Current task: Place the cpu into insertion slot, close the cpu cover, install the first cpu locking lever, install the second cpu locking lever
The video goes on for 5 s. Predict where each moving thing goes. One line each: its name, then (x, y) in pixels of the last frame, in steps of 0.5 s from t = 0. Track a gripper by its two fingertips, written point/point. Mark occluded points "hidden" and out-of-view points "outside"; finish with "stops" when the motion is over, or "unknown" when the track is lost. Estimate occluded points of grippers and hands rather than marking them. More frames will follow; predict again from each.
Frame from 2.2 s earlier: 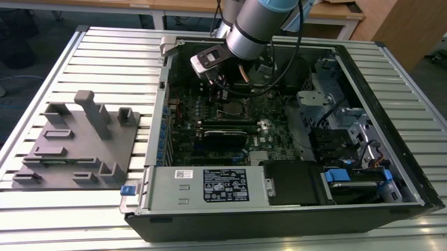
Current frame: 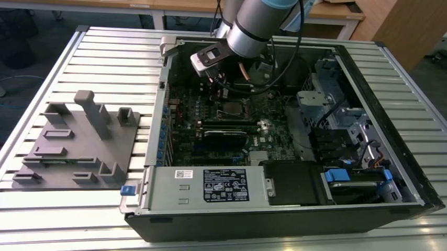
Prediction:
gripper: (210, 108)/(210, 108) (213, 109)/(213, 109) (215, 110)/(215, 109) (216, 110)/(216, 110) (216, 110)/(216, 110) (216, 109)/(216, 109) (217, 109)/(217, 109) (218, 109)/(218, 109) stops

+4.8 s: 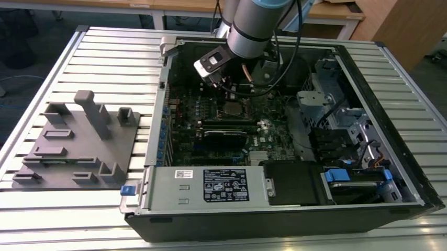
gripper: (221, 108)/(221, 108) (221, 108)/(221, 108) (222, 108)/(222, 108) (225, 109)/(225, 109) (228, 109)/(228, 109) (232, 109)/(232, 109) stops

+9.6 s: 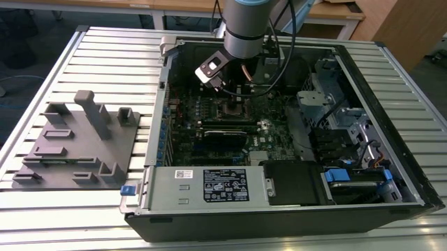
gripper: (232, 111)/(232, 111) (232, 109)/(232, 109) (232, 109)/(232, 109) (232, 109)/(232, 109) (232, 109)/(232, 109) (232, 108)/(232, 108) (233, 105)/(233, 105) (233, 102)/(233, 102) stops

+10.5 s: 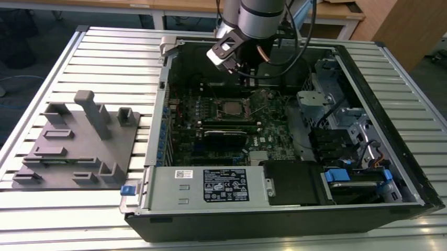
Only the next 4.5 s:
gripper: (242, 100)/(242, 100) (245, 100)/(245, 100) (249, 100)/(249, 100) (252, 100)/(252, 100) (252, 99)/(252, 99) (253, 98)/(253, 98) (256, 98)/(256, 98) (261, 98)/(261, 98) (265, 97)/(265, 97) (269, 97)/(269, 97)

